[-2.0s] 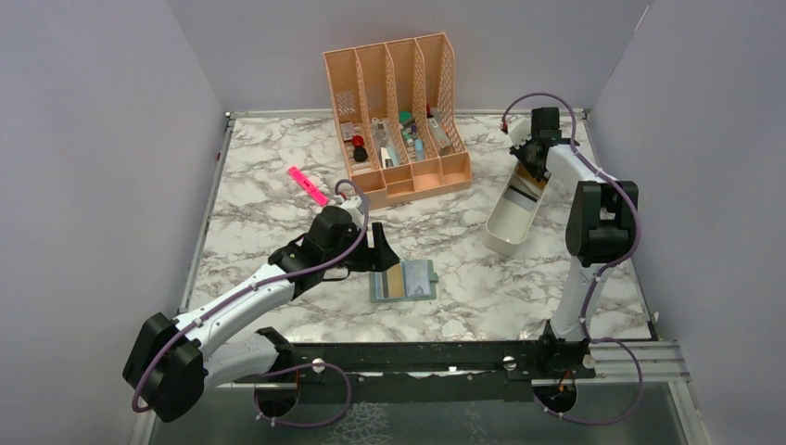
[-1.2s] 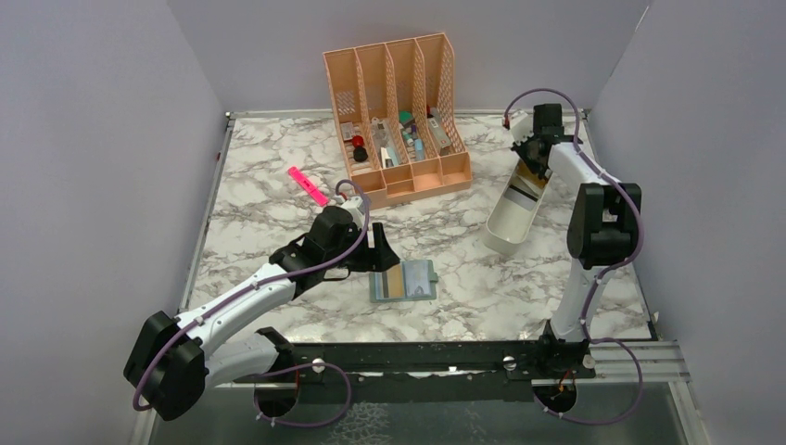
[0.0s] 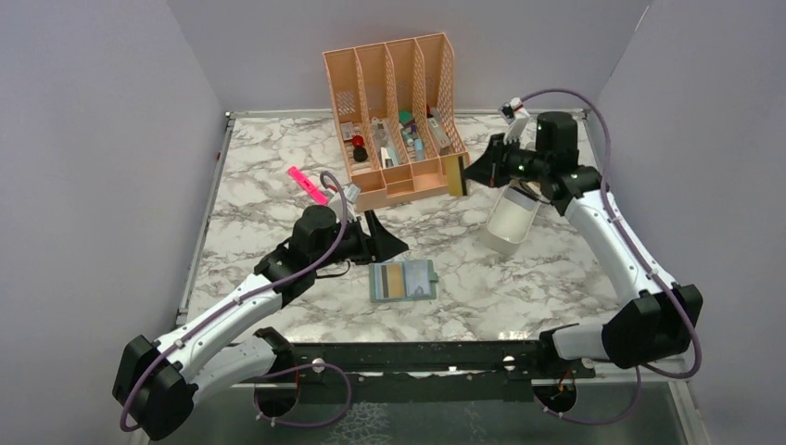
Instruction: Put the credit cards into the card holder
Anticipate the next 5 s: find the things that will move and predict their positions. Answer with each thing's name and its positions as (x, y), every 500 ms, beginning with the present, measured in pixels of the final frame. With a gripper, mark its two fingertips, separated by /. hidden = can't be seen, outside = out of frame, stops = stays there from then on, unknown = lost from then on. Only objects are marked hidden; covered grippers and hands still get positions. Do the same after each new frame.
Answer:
gold card with black stripe: (457, 176) (415, 223) (406, 236) (394, 256) (393, 273) (395, 276) (395, 278) stops
robot's left gripper: (391, 247)/(407, 245) (400, 231)/(408, 229) (402, 231)/(402, 231) (392, 256)/(392, 256) (392, 274)/(392, 274) (395, 276)/(395, 276) (395, 278)/(395, 278) stops
robot's right gripper: (463, 174)/(463, 174) (422, 222)/(422, 222) (420, 230)/(420, 230) (423, 247)/(428, 247) (422, 270)/(430, 269) stops

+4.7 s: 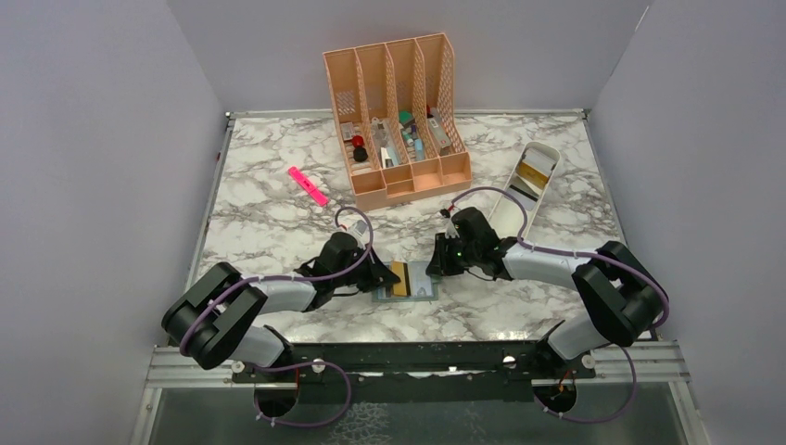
gold card with black stripe: (399, 279) (403, 280) (405, 281) (403, 282) (402, 282) (409, 282) (414, 283) stops
robot's left gripper: (399, 278)/(399, 278) (402, 280)/(402, 280) (403, 283)/(409, 281) (397, 278)/(411, 274) (396, 279)/(412, 275) (407, 281)/(422, 278) (408, 282)/(424, 280) (386, 274)/(405, 272) (371, 278)/(386, 275) (383, 286)/(395, 283) (392, 276)/(403, 273)
robot's right gripper: (428, 271)/(431, 270) (428, 271)/(431, 270) (430, 270)/(438, 269) (435, 273)/(443, 272) (433, 281)/(439, 281) (431, 281)/(436, 280) (432, 276)/(440, 275) (428, 274)/(435, 273) (410, 281)/(414, 280) (413, 282)/(417, 281) (415, 284)/(420, 284)

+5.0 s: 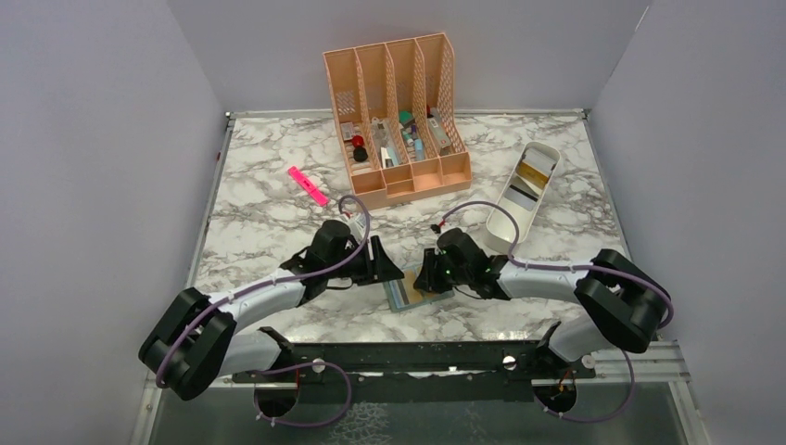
gold card with black stripe: (415, 286) (424, 284) (431, 283) (429, 282) (429, 282) (425, 285) hidden hidden hidden hidden hidden
robot's right gripper: (415, 284)/(420, 284) (424, 270)/(434, 268) (439, 272)/(448, 270) (435, 271)/(442, 270) (434, 271)/(440, 270) (431, 278)/(442, 277) (411, 277)/(423, 276) (406, 280)/(416, 280) (416, 280)/(428, 279) (418, 280)/(432, 279) (408, 280)/(420, 278)

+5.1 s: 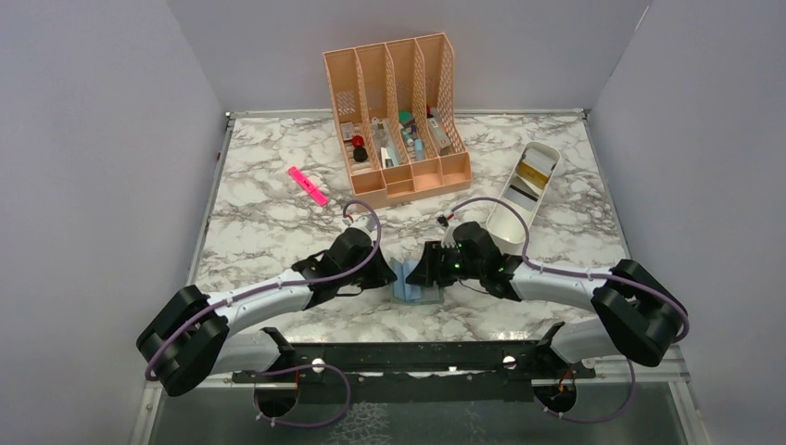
robot's right gripper: (407, 280)/(418, 279) (404, 284)/(415, 283) (412, 285)/(424, 284) (418, 281)/(431, 279) (435, 251)/(454, 248) (496, 182)/(518, 179) (527, 176)/(535, 173) (521, 176)/(530, 171) (520, 176)/(529, 171) (520, 175)/(530, 169) (517, 187)/(526, 181)

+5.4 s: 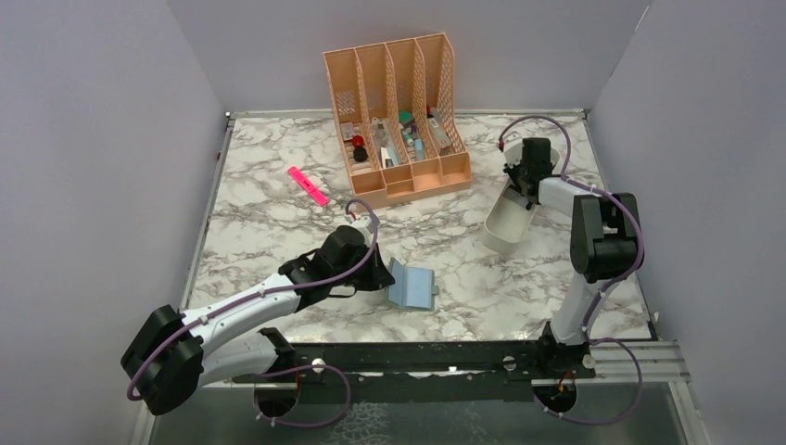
gold card with black stripe: hidden hidden hidden hidden hidden hidden hidden hidden (531, 172) hidden (452, 216)
robot's right gripper: (526, 184)/(531, 181) (529, 177)/(533, 174) (530, 173)/(535, 170) (527, 176)/(540, 168) (529, 177)/(541, 168) (533, 171)/(541, 165) (535, 168)/(540, 164) (537, 167)/(538, 166) (538, 162)/(538, 162) (517, 155)/(517, 155) (468, 186)/(468, 186)

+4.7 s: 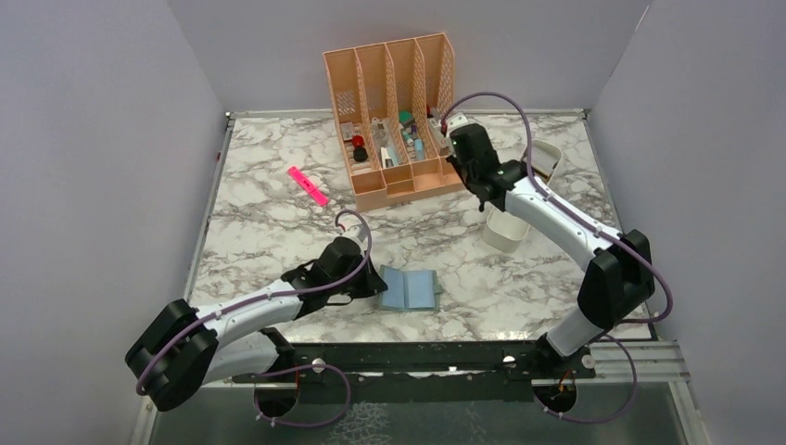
gold card with black stripe: hidden (452, 216) (417, 250) (409, 268) (407, 274) (405, 279) (404, 284) stops
robot's left gripper: (386, 286)/(386, 286) (382, 282)/(382, 282) (375, 283)/(382, 282) (375, 286)/(375, 286) (370, 292)/(370, 292) stops
robot's right gripper: (477, 169)/(477, 169) (452, 216)/(452, 216) (421, 251)/(421, 251) (416, 265)/(416, 265) (413, 269)/(413, 269) (411, 276)/(411, 276) (410, 281)/(410, 281) (414, 283)/(414, 283) (412, 287)/(412, 287) stops

